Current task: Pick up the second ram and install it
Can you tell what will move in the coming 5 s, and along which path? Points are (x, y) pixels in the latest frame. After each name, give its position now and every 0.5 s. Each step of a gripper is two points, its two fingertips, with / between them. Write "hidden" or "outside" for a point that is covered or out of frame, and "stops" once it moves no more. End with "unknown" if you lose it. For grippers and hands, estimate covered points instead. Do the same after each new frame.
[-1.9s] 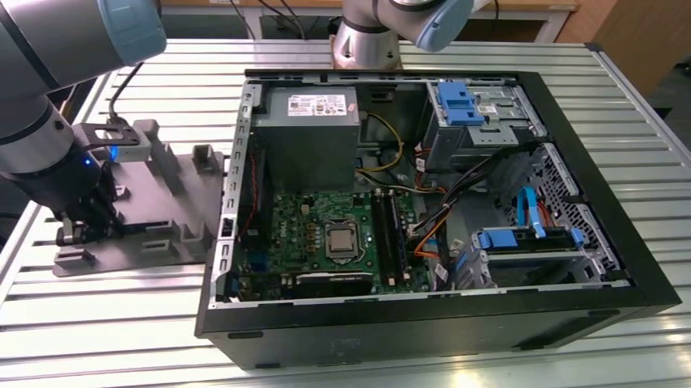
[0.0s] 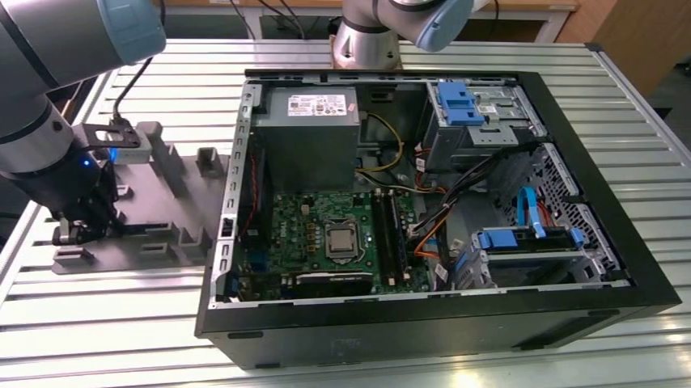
RAM stick: (113, 232) (111, 231) (109, 229) (106, 227) (104, 225) (99, 222) (94, 218) (90, 215) stops
gripper: (119, 233)/(118, 236) (118, 232)/(117, 235) (117, 231)/(116, 233) (115, 229)/(114, 232) (113, 227)/(112, 230) (110, 224)/(109, 227) (106, 220)/(106, 223) (103, 217)/(102, 219) stops

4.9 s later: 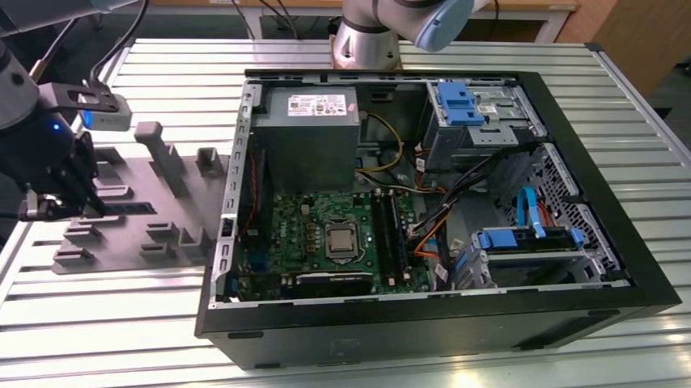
RAM stick: (87, 212) (87, 211) (85, 210) (83, 208) (81, 206) (80, 205) (79, 204) (78, 204) stops

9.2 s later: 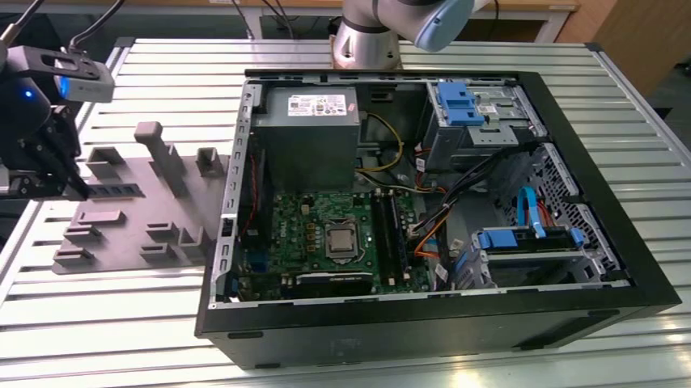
RAM stick: (66, 194) (64, 192) (61, 190) (59, 189) (57, 186) (54, 183) (52, 180) (49, 177) (45, 173) (40, 169) (37, 167)
gripper: (85, 198)/(84, 201) (84, 197)/(83, 199) (82, 195)/(81, 198) (81, 194)/(80, 196) (79, 192)/(78, 195) (77, 189)/(76, 192) (74, 187)/(73, 190) (71, 184)/(70, 187) (67, 179)/(65, 182) (64, 176)/(63, 179) (62, 174)/(60, 177)

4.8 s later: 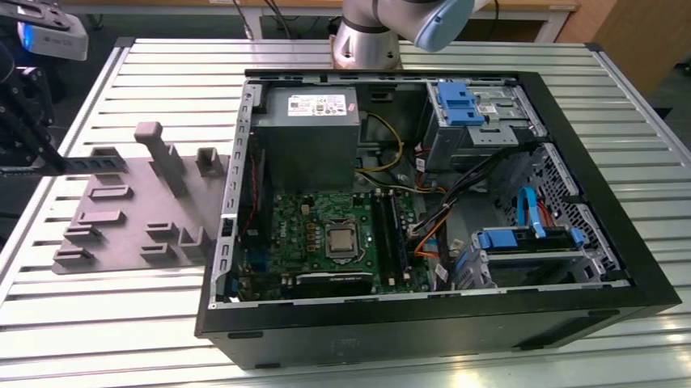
RAM stick: (38, 167) (37, 166) (36, 165) (35, 164) (35, 164) (34, 163) (31, 160) (28, 157) (25, 154) stops
gripper: (63, 175)/(61, 177) (61, 173)/(59, 176) (60, 172)/(59, 175) (59, 171)/(58, 174) (60, 171)/(59, 174) (60, 171)/(59, 174) (58, 168)/(56, 171) (55, 165)/(54, 168) (53, 163)/(51, 166) stops

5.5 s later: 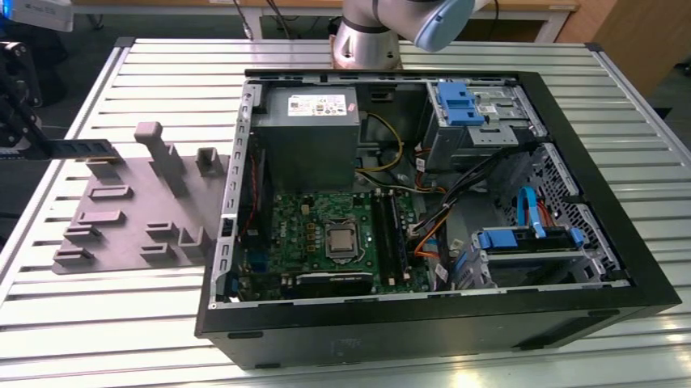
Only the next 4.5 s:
RAM stick: (23, 151) (27, 150) (28, 149) (28, 148) (28, 145) (27, 143) (33, 143) (40, 143) (46, 143) (52, 143)
gripper: (50, 159)/(49, 162) (55, 159)/(53, 162) (59, 159)/(57, 162) (58, 157)/(56, 160) (54, 153)/(53, 156) (55, 152)/(53, 156) (62, 152)/(60, 155) (67, 152)/(66, 155) (72, 152)/(70, 155) (78, 152)/(77, 155)

